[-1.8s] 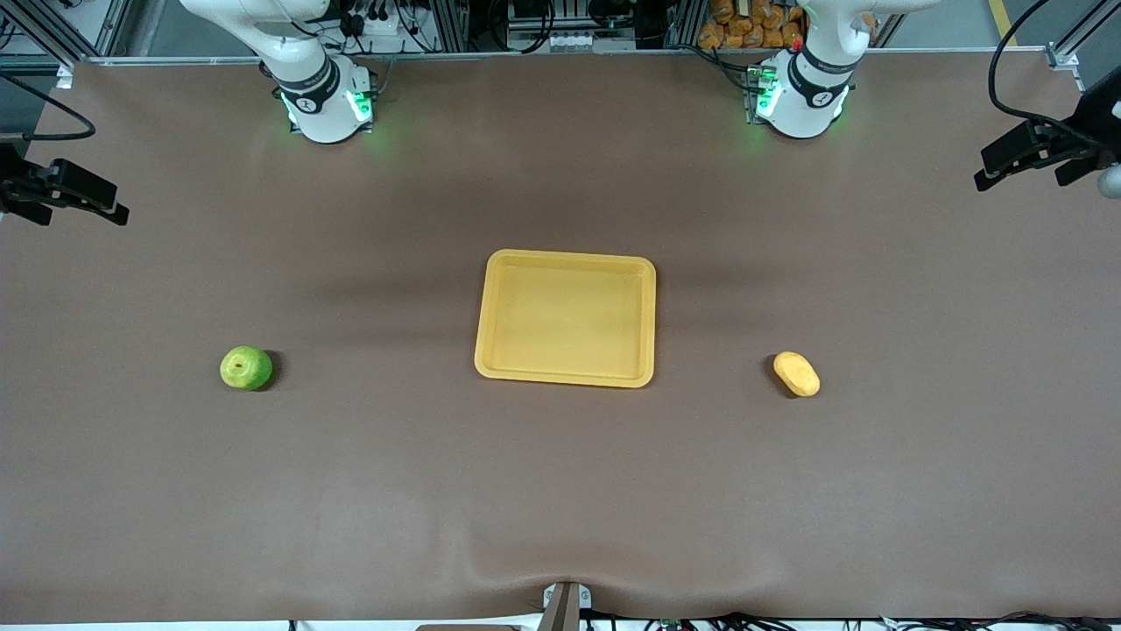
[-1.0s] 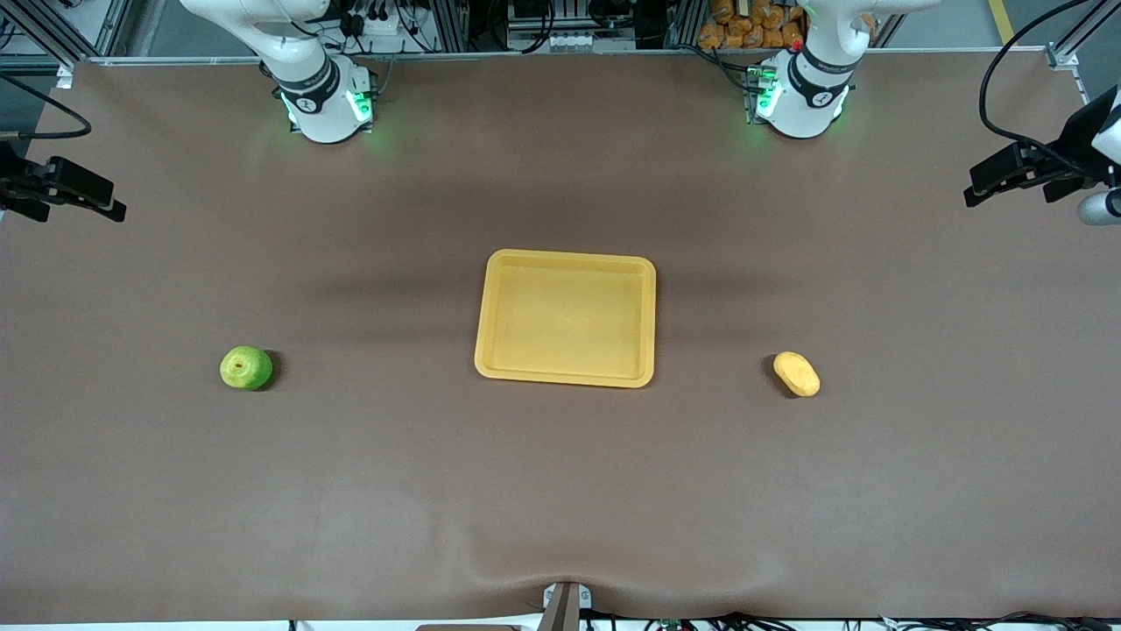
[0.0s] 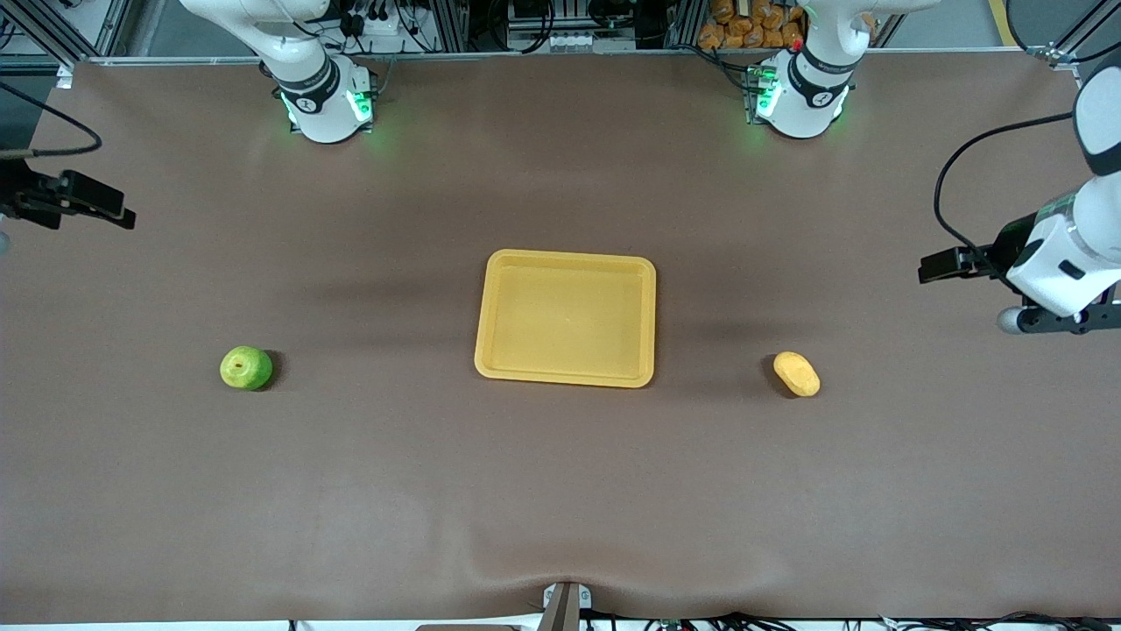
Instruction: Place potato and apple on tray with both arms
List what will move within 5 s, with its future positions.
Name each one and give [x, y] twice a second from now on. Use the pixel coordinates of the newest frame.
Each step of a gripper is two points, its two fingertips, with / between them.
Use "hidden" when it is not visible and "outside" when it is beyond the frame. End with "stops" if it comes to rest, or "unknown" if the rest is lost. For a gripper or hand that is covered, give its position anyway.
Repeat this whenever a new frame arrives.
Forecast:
green apple: [247, 368] [247, 368] [247, 368] [247, 368] [247, 368] [247, 368] [247, 368] [247, 368] [246, 370] [247, 374] [274, 361]
robot's left gripper: [928, 283]/[994, 278] [909, 320]/[971, 314] [853, 367]/[908, 352] [793, 386]/[841, 365] [792, 393]/[834, 367] [788, 392]/[827, 365] [785, 391]/[823, 365] [783, 390]/[821, 364] [784, 390]/[821, 364] [786, 390]/[811, 370] [788, 391]/[809, 375]
robot's right gripper: [66, 224]/[135, 224] [159, 274]/[220, 270] [162, 314]/[221, 307] [183, 363]/[238, 357] [190, 372]/[241, 366] [200, 376]/[248, 367] [212, 371]/[258, 363] [215, 370]/[260, 362] [223, 371]/[261, 365] [221, 381]/[259, 374] [250, 360]/[289, 353]

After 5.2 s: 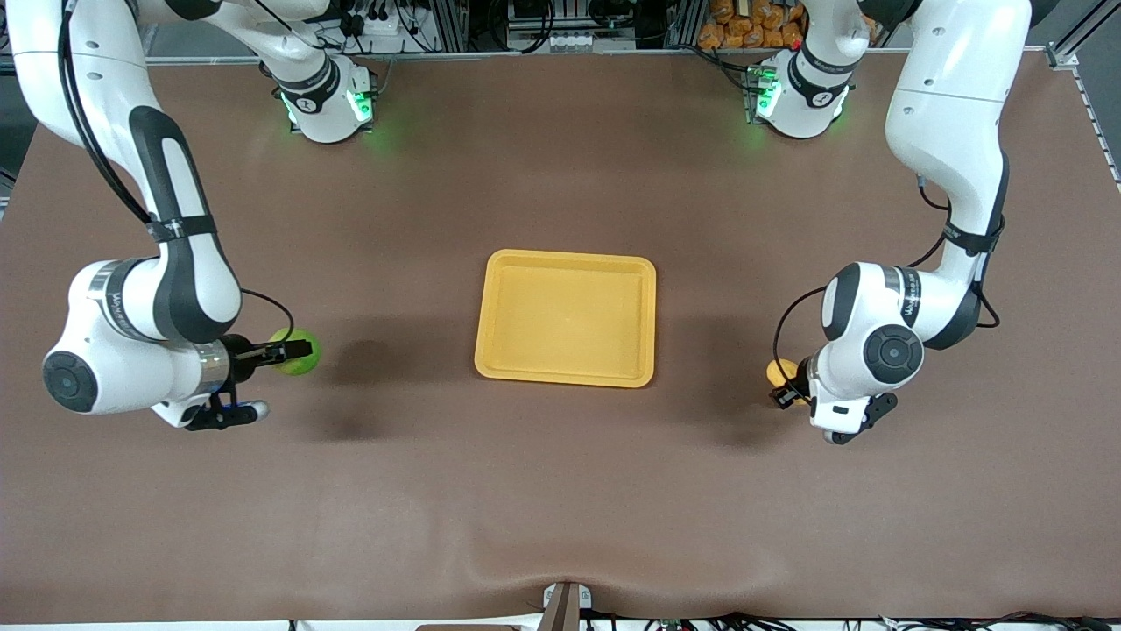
green apple: [294, 352] [336, 342] [356, 335] [368, 330] [393, 323] [428, 318] [462, 313] [493, 312] [504, 314] stops
yellow potato: [788, 380] [754, 368] [693, 342] hidden hidden hidden hidden hidden [624, 321] stops
robot's left gripper: [784, 394]/[806, 378] [754, 383]/[779, 369] [677, 357]/[705, 348] [642, 340]/[670, 335] [612, 328]/[639, 327] [614, 327]/[641, 326] [614, 329]/[643, 328] [611, 337]/[657, 335] [671, 350]/[726, 340] [765, 325]/[829, 312] [861, 313]/[930, 299]
robot's right gripper: [271, 354]/[308, 348] [314, 341]/[354, 339] [339, 333]/[379, 333] [343, 331]/[384, 332] [372, 322]/[413, 325] [405, 313]/[446, 320] [440, 307]/[480, 316] [471, 305]/[509, 315] [479, 305]/[517, 316] [487, 303]/[524, 314] [478, 306]/[520, 323]

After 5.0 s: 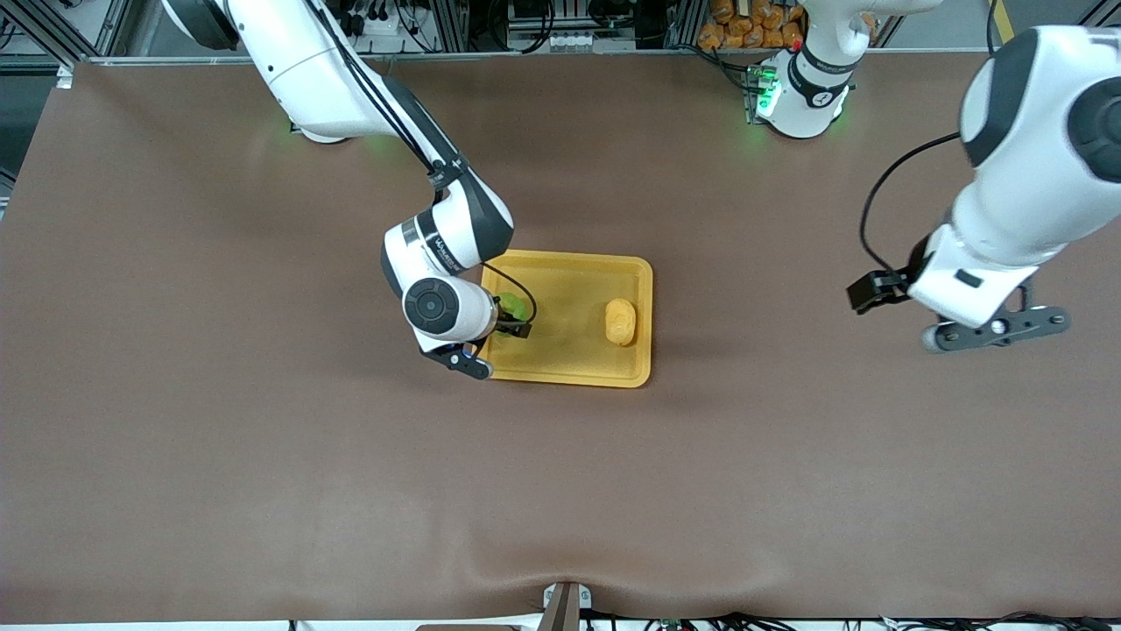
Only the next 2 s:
robot's left gripper: [869, 311]/[938, 298] [945, 287]/[1021, 278] [1002, 233]/[1079, 224] [981, 204]/[1057, 196] [972, 185]/[1049, 178]
robot's right gripper: [477, 307]/[519, 324] [416, 318]/[461, 339] [262, 318]/[310, 335] [116, 248]/[180, 257] [43, 225]/[110, 232]

